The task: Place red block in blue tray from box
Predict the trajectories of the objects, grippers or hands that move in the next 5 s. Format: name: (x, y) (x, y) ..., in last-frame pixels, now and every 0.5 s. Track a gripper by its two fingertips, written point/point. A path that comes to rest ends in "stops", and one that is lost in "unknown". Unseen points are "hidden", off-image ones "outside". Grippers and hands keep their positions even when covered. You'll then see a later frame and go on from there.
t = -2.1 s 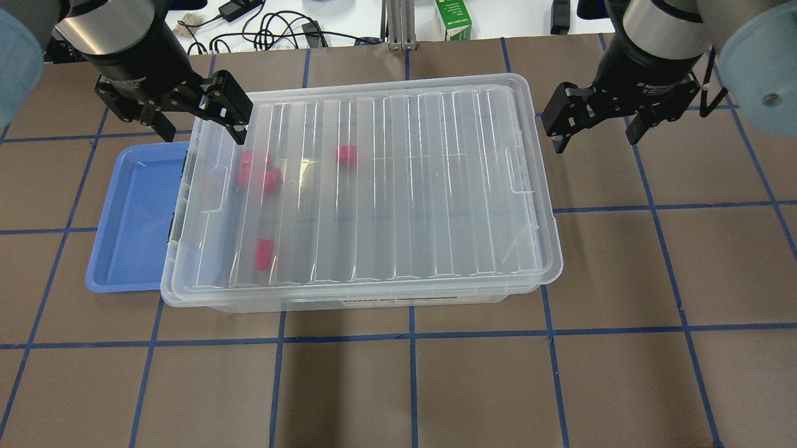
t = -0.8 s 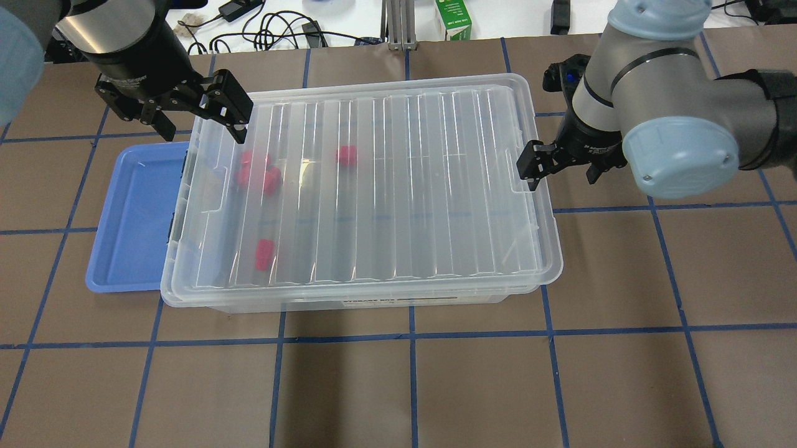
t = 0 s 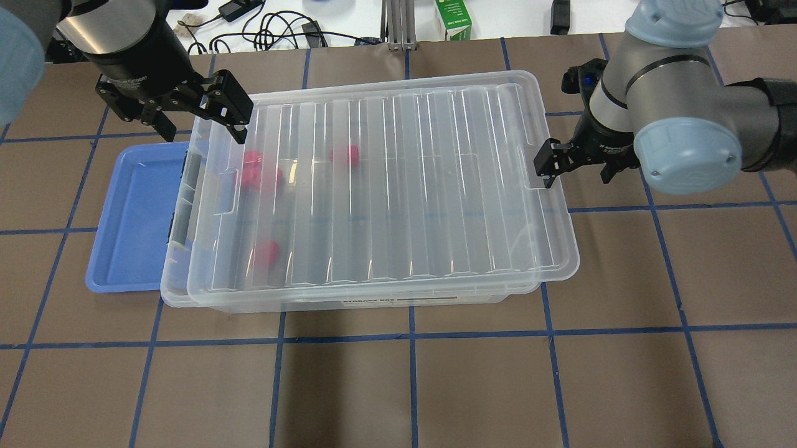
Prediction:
clear plastic box lid: (380, 184) (418, 182) (441, 181) (461, 180) (481, 179) stops
robot's left gripper: (176, 136)/(241, 138) (177, 136)/(242, 138) (177, 137)/(242, 138) (177, 136)/(242, 138) (178, 138)/(242, 140) (188, 145)/(250, 148) (213, 165)/(266, 168) (223, 198)/(271, 201) (230, 215)/(277, 214) (233, 239)/(277, 237) (244, 250)/(288, 248)
robot's right gripper: (549, 180)/(602, 177) (587, 175)/(641, 175) (613, 177)/(669, 174) (637, 177)/(694, 176) (651, 178)/(709, 178) (653, 175)/(712, 175) (653, 146)/(716, 145) (586, 125)/(655, 120) (544, 129)/(612, 128) stops

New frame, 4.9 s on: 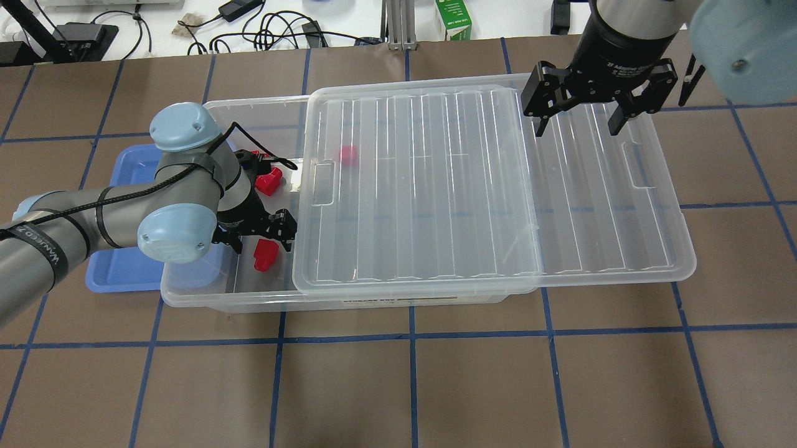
clear plastic box lid: (483, 178) (483, 178) (483, 178) (483, 178) (483, 178) (483, 178) (481, 178) (478, 178) (473, 178) (429, 181) (393, 184)
red block: (265, 254) (265, 254) (264, 254) (252, 221) (218, 193) (138, 178) (121, 184) (141, 202) (159, 219) stops
robot's left gripper: (243, 250)/(288, 247) (246, 254)/(289, 253) (251, 258)/(288, 257) (258, 242)/(275, 242) (226, 182)/(245, 181) (136, 164)/(154, 163) (109, 207)/(124, 206) (140, 221)/(154, 221) (129, 214)/(157, 214) (91, 185)/(134, 187) (123, 149)/(176, 153)
robot's right gripper: (540, 129)/(608, 129) (541, 129)/(610, 129) (542, 130)/(610, 129) (542, 129)/(610, 128) (558, 119)/(625, 119) (679, 117)/(744, 113) (712, 157)/(772, 155) (683, 178)/(738, 176) (658, 176)/(711, 174) (613, 174)/(665, 171) (566, 175)/(618, 170)

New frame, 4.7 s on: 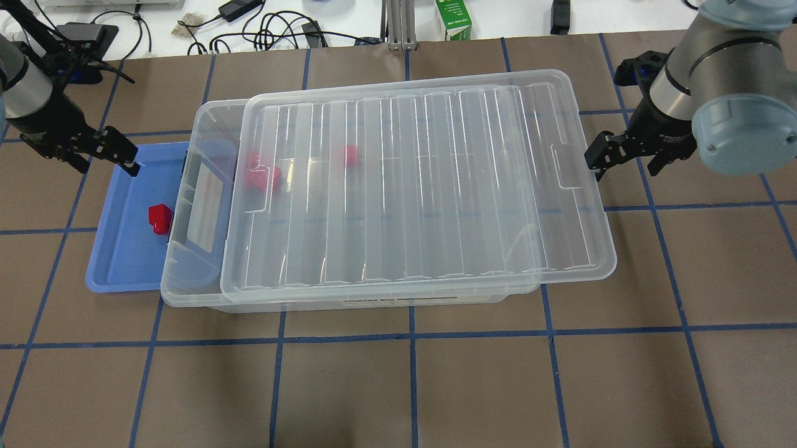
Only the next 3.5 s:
clear plastic box lid: (412, 183) (384, 185) (372, 185) stops
robot's left gripper: (91, 170)/(138, 173) (139, 146)/(194, 152) (180, 149)/(239, 156) (181, 148)/(243, 155) (176, 139)/(238, 146) stops
robot's right gripper: (595, 174)/(648, 170) (559, 176)/(611, 171) (561, 152)/(615, 146) (541, 115)/(606, 109) (532, 116)/(599, 110) stops

